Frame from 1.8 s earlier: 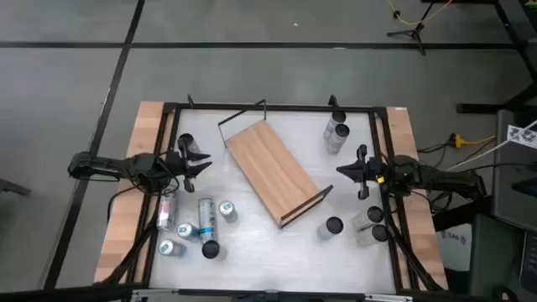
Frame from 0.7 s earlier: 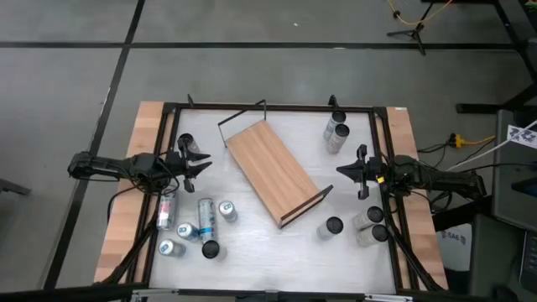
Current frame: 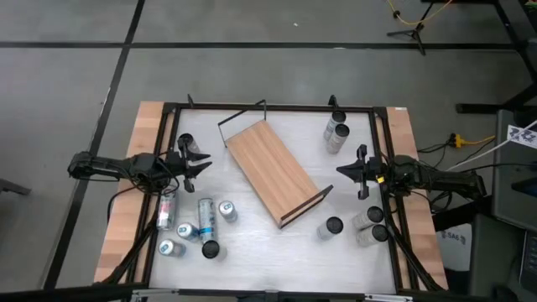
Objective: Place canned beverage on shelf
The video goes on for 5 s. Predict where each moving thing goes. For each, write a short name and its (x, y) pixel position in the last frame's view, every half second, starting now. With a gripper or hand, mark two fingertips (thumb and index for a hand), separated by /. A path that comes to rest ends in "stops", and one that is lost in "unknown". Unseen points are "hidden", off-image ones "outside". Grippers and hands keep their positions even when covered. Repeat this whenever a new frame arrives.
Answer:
robot's left gripper: (211, 157)/(213, 163) (211, 157)/(213, 163) (211, 157)/(213, 163) (211, 154)/(212, 160) (207, 145)/(211, 155) (205, 142)/(208, 152) (199, 134)/(202, 146) (196, 121)/(203, 133) (199, 110)/(212, 121) (195, 104)/(208, 112) (180, 117)/(194, 123)

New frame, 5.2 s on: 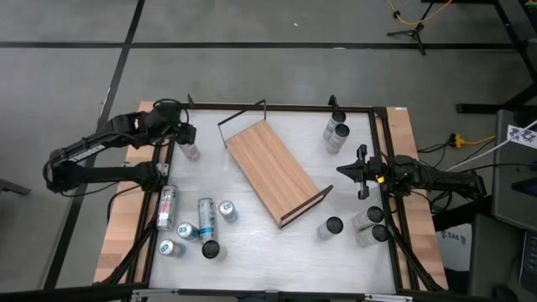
clear jar with black lid: (190, 148) (190, 148) (190, 148) (190, 148) (190, 148) (190, 148) (190, 147) (191, 147) (198, 154) (208, 166) (220, 160)
robot's left gripper: (179, 122)/(193, 127) (179, 132)/(193, 136) (179, 135)/(193, 141) (178, 135)/(192, 140) (177, 135)/(191, 141) (180, 138)/(193, 145) (183, 138)/(194, 145) (184, 139)/(194, 146) (192, 142)/(200, 150) (202, 151)/(209, 160) (212, 153)/(217, 163)

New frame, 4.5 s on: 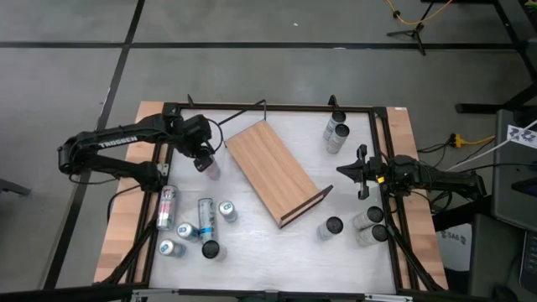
clear jar with black lid: (208, 166) (220, 160) (232, 154) (243, 148) (241, 139) (238, 131) stops
robot's left gripper: (202, 151)/(209, 160) (212, 153)/(217, 163) (220, 146)/(224, 157) (234, 131)/(238, 144) (240, 125)/(242, 137) (235, 116)/(238, 127) (237, 118)/(239, 130) stops

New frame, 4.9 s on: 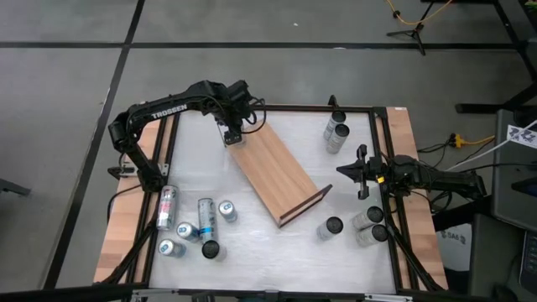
hand on the right: outside outside outside outside outside outside outside outside outside (41, 33)/(47, 39) (67, 34)/(73, 40)
robot's left gripper: (234, 119)/(237, 133) (233, 117)/(238, 134) (233, 118)/(238, 135) (231, 114)/(236, 131) (221, 104)/(229, 122) (211, 104)/(220, 122) (216, 113)/(221, 134) (222, 129)/(225, 149) (224, 133)/(228, 153) stops
robot's right gripper: (337, 169)/(337, 169) (337, 169)/(337, 169) (337, 169)/(337, 169) (337, 169)/(337, 169) (337, 169)/(337, 169) (340, 164)/(340, 164) (349, 160)/(349, 148) (359, 147)/(361, 131) (353, 123)/(366, 111) (345, 109)/(361, 97) (341, 104)/(356, 95)

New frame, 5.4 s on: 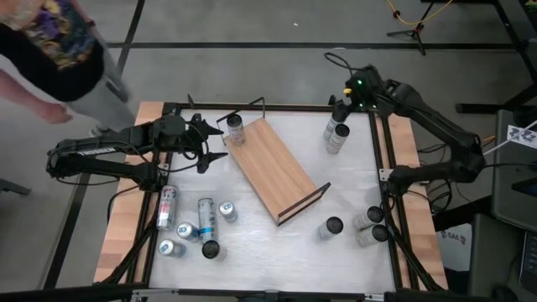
clear jar with black lid: (335, 126) (335, 126) (335, 126) (335, 126) (334, 127) (331, 129) (325, 131) (319, 134) (318, 131) (314, 141) (312, 164)
hand on the left: (67, 109)/(72, 117) outside outside outside (71, 92)/(73, 98) outside outside (85, 93)/(90, 102) (82, 95)/(86, 102) (75, 97)/(77, 103) (76, 93)/(77, 100)
hand on the right: (91, 30)/(96, 36) (120, 35)/(126, 41) (135, 30)/(141, 36) (131, 20)/(136, 26) (130, 25)/(136, 30) (132, 29)/(139, 34) (132, 31)/(138, 36) (130, 31)/(137, 36) (133, 34)/(140, 39) (132, 38)/(139, 43) (128, 35)/(135, 40)
robot's right gripper: (336, 106)/(351, 99) (330, 116)/(345, 108) (330, 121)/(344, 113) (329, 124)/(343, 116) (330, 124)/(342, 117) (329, 128)/(336, 118) (326, 131)/(328, 120) (322, 132)/(323, 120) (319, 134)/(319, 120) (315, 142)/(312, 127) (315, 167)/(310, 153)

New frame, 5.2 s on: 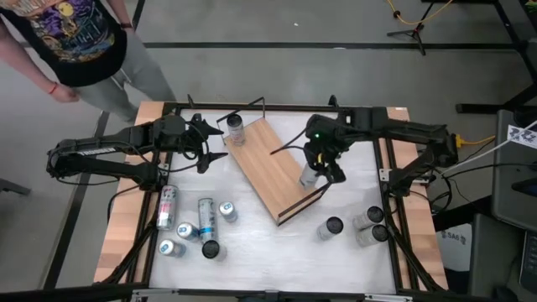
hand on the left: (76, 92)/(78, 99) (82, 90)/(83, 96) (77, 96)/(79, 102) (67, 88)/(68, 93) (69, 88)/(69, 93) (70, 87)/(70, 93) (71, 87)/(70, 93) (71, 84)/(72, 90) (87, 75)/(88, 82) (121, 53)/(120, 59) (142, 29)/(140, 35)
hand on the right: (127, 32)/(133, 37) (129, 30)/(136, 35) (131, 34)/(138, 39) (129, 33)/(137, 39) (130, 33)/(138, 39) (132, 34)/(139, 40) (133, 35)/(141, 41) (139, 36)/(147, 42) (160, 35)/(167, 41) (201, 38)/(205, 43) (224, 44)/(226, 49)
robot's right gripper: (316, 176)/(311, 161) (315, 182)/(310, 169) (314, 184)/(309, 170) (315, 184)/(310, 170) (315, 184)/(310, 170) (313, 184)/(308, 169) (313, 184)/(308, 169) (315, 187)/(308, 167) (313, 185)/(306, 164) (322, 175)/(316, 152) (335, 151)/(334, 130)

